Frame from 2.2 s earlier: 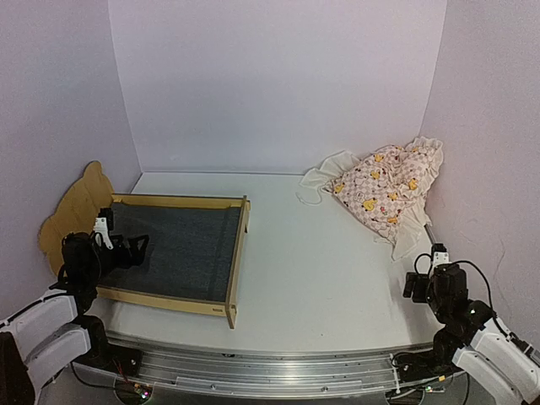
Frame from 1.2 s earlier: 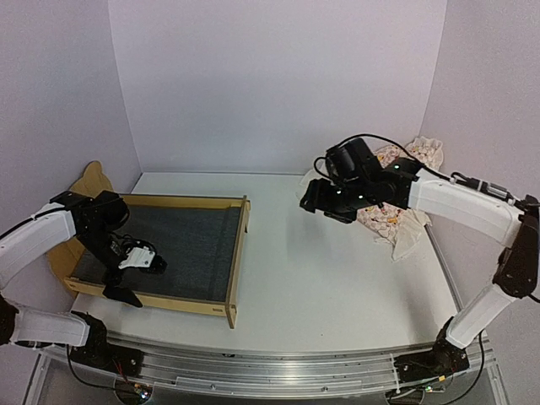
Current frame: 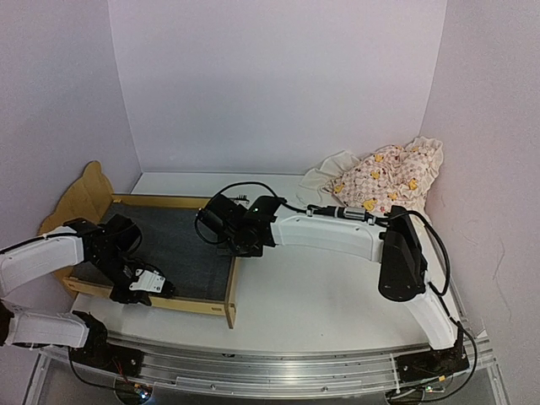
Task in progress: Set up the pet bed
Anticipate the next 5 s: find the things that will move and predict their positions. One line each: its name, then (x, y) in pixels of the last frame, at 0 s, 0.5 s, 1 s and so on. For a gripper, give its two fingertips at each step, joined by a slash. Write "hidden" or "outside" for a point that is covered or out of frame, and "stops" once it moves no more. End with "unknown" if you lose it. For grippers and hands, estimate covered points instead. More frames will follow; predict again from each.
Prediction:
wooden pet bed frame: (149, 245) (145, 236) (161, 240) (178, 244) (213, 237) (237, 226) stops
large ruffled duck-print cushion: (381, 191) (381, 191) (381, 191) (381, 191) (381, 191) (381, 191) (382, 191) (384, 183) (376, 147) (321, 164) (289, 257)
small ruffled duck-print pillow: hidden hidden hidden hidden hidden hidden hidden hidden (419, 165) (396, 215) (392, 216)
robot's left gripper: (150, 300)/(149, 302) (148, 286)/(147, 290) (151, 287)/(150, 290) (175, 224)/(172, 255) (182, 164)/(192, 187) (191, 157)/(203, 174) (134, 128)/(153, 133) (121, 149)/(140, 152) (123, 132)/(140, 137) (152, 127)/(162, 137) (215, 209)/(213, 235)
robot's right gripper: (236, 245)/(240, 245) (234, 226)/(238, 226) (240, 233)/(244, 233) (277, 241)/(279, 241) (337, 238)/(339, 238) (328, 226)/(349, 224) (358, 182)/(386, 185) (375, 197)/(375, 197) (409, 77)/(409, 77) (313, 160)/(313, 160) (296, 207)/(325, 199)

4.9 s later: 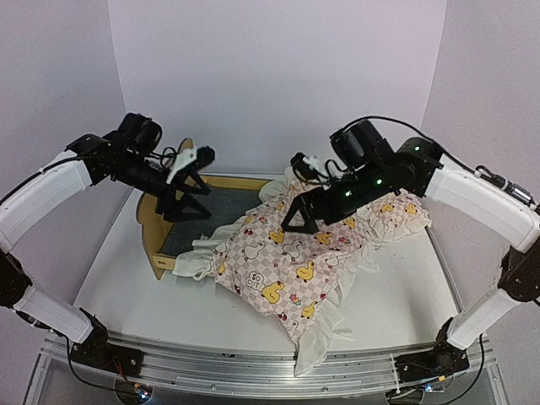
large ruffled duck-print cushion: (289, 257) (289, 257) (294, 255) (286, 221) (277, 184) (266, 191) (256, 212) stops
robot's left gripper: (209, 192)/(209, 216) (218, 251)/(211, 279) (230, 259)/(229, 265) (233, 204)/(233, 205) (205, 115)/(205, 116) (196, 123)/(197, 124) (201, 126)/(207, 152) (243, 136)/(244, 170) (311, 245)/(305, 274) (319, 245)/(318, 265) (308, 249)/(308, 250)
robot's right gripper: (285, 225)/(312, 216) (311, 173)/(338, 170) (311, 190)/(312, 190) (336, 152)/(336, 152) (362, 114)/(362, 114) (335, 135)/(335, 135) (327, 170)/(354, 174) (373, 222)/(389, 221) (364, 286)/(377, 288) (349, 280)/(361, 282) (369, 279)/(369, 279)

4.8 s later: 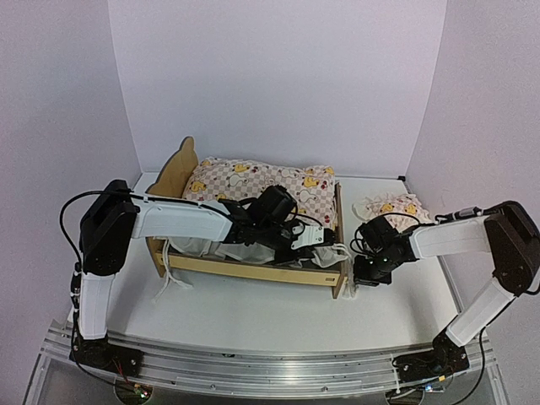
robot's left gripper: (312, 250)/(312, 258) (303, 237)/(303, 238) (285, 204)/(285, 205) (280, 210)/(280, 211) (272, 224)/(272, 224) (273, 223)/(274, 223) (274, 223)/(274, 224) (272, 222)/(272, 223) (264, 214)/(264, 215) (256, 211)/(256, 212) (249, 213)/(249, 213)
robot's right gripper: (358, 281)/(358, 281) (374, 241)/(374, 241) (326, 238)/(326, 238) (280, 298)/(288, 296) (336, 232)/(351, 227) (353, 274)/(367, 267) (346, 258)/(351, 254) (355, 240)/(355, 240) (326, 251)/(326, 251) (319, 255)/(319, 255) (322, 269)/(322, 268)

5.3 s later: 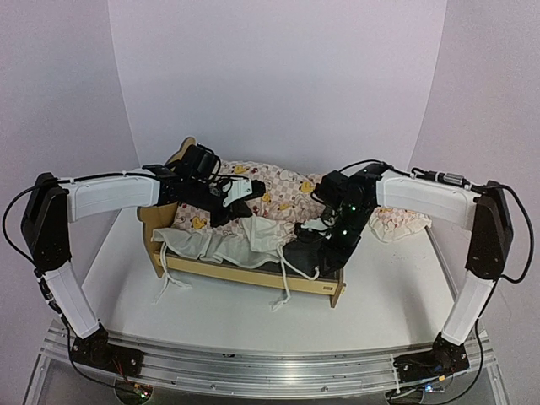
robot's left gripper: (250, 215)/(250, 215) (251, 216)/(251, 217) (252, 216)/(252, 217) (253, 218)/(253, 219) (256, 223)/(256, 224) (260, 235)/(260, 236) (260, 235)/(260, 236) (261, 233)/(259, 247) (276, 251)/(265, 271) (293, 284)/(284, 301) (294, 298)/(287, 311)
robot's right gripper: (322, 274)/(328, 266) (319, 262)/(331, 255) (325, 271)/(326, 270) (308, 281)/(308, 281) (306, 292)/(310, 291) (302, 271)/(312, 268) (305, 284)/(307, 284) (310, 303)/(310, 303) (297, 296)/(310, 295) (296, 291)/(312, 291) (295, 293)/(311, 295)

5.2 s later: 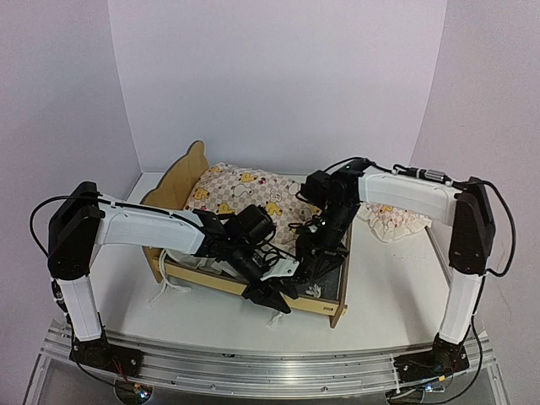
wooden pet bed frame: (244, 235) (244, 235) (244, 235) (244, 235) (244, 235) (244, 235) (237, 233) (231, 230) (228, 228) stops
large ruffled duck-print cushion: (249, 222) (249, 222) (249, 222) (249, 223) (249, 223) (249, 223) (244, 221) (240, 219) (237, 217) (234, 216) (239, 219)
robot's left gripper: (295, 298)/(289, 311) (296, 290)/(290, 304) (293, 287)/(287, 300) (290, 289)/(285, 302) (290, 288)/(285, 301) (295, 282)/(287, 300) (278, 236)/(272, 257) (252, 234)/(251, 253) (247, 228)/(241, 252) (249, 250)/(248, 251) (293, 251)/(292, 251)
robot's right gripper: (296, 275)/(314, 278) (312, 269)/(326, 270) (309, 295)/(309, 295) (307, 307)/(307, 307) (297, 289)/(308, 287) (329, 261)/(353, 258) (350, 264)/(359, 264) (330, 224)/(333, 224) (344, 226)/(358, 227) (309, 310)/(323, 300) (314, 318)/(324, 310)

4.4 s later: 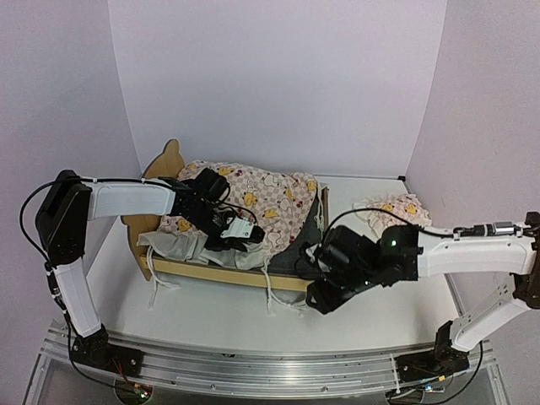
large ruffled duck-print cushion: (234, 215) (238, 218) (246, 221) (247, 221) (247, 221) (247, 221) (247, 221) (247, 223) stops
robot's left gripper: (247, 248)/(246, 251) (287, 252)/(287, 252) (310, 261)/(309, 264) (274, 232)/(268, 261) (252, 301)/(260, 322) (264, 300)/(275, 316) (278, 307)/(278, 307) (284, 316)/(284, 316) (286, 326)/(286, 326) (273, 337)/(264, 360) (279, 321)/(273, 345)
robot's right gripper: (308, 301)/(323, 292) (312, 315)/(323, 307) (305, 315)/(316, 303) (298, 322)/(312, 308) (290, 319)/(306, 306) (295, 315)/(299, 312) (315, 315)/(315, 315) (342, 319)/(342, 319) (347, 332)/(347, 332) (310, 348)/(310, 348) (279, 327)/(279, 327)

